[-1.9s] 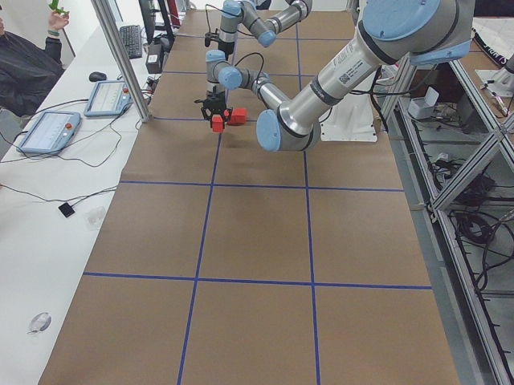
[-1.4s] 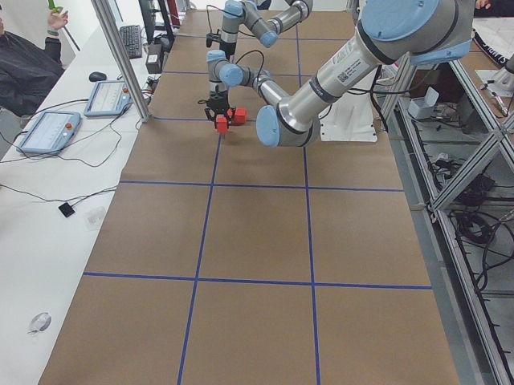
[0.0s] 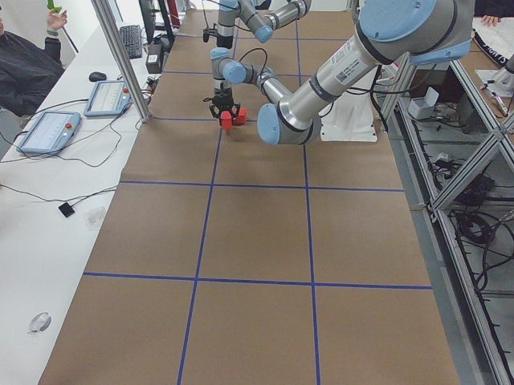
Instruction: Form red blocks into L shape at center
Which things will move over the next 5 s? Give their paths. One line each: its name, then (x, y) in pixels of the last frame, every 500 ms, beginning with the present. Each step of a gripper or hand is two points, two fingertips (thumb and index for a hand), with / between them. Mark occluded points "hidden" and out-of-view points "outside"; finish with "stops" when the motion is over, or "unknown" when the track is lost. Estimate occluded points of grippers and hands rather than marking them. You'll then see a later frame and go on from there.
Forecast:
person's hand: (57, 11)/(66, 12) (57, 12)/(65, 12) (55, 12)/(64, 13) (48, 11)/(57, 10) (40, 10)/(49, 7) (41, 10)/(49, 8) (42, 11)/(50, 9) (43, 12)/(51, 10) (44, 12)/(51, 11) stops

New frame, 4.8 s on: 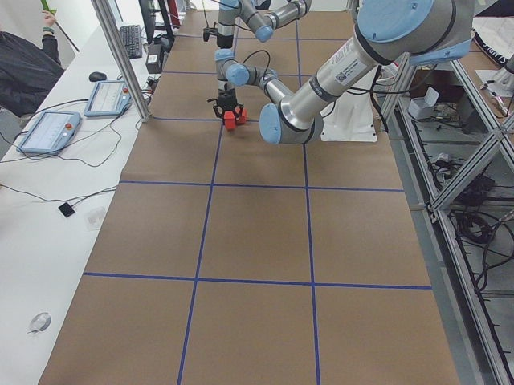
robot's left gripper: (235, 125)/(225, 125) (235, 125)/(225, 125) (235, 125)/(225, 125) (236, 124)/(225, 125) (237, 124)/(224, 124) (239, 114)/(221, 114) (227, 123)/(212, 117) (210, 158)/(203, 145) (200, 203)/(204, 183) (194, 256)/(202, 231) (206, 276)/(213, 249)
robot's right gripper: (222, 72)/(223, 64) (222, 72)/(224, 64) (222, 72)/(224, 64) (222, 72)/(224, 64) (222, 72)/(224, 64) (220, 67)/(222, 59) (212, 50)/(214, 41) (212, 24)/(213, 17) (224, 5)/outside outside outside

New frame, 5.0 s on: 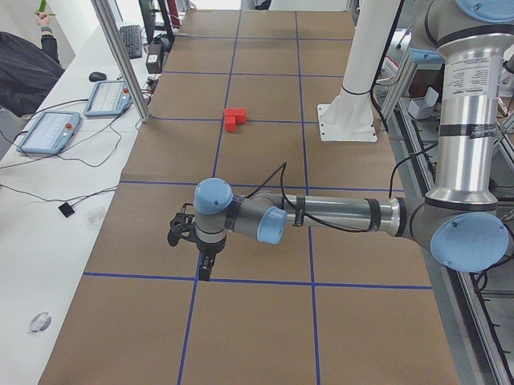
robot's left gripper: (206, 277)/(214, 250) (214, 279)/(220, 250) (228, 283)/(232, 254) (230, 283)/(233, 254) (230, 283)/(233, 254) (230, 284)/(233, 255) (230, 284)/(233, 254) (230, 284)/(233, 254) (227, 281)/(231, 252) (225, 277)/(229, 248) (226, 276)/(230, 247)
robot's right gripper: outside outside (249, 3)/outside (246, 9)/(247, 3) (248, 9)/(248, 4) (247, 5)/(248, 0) stops

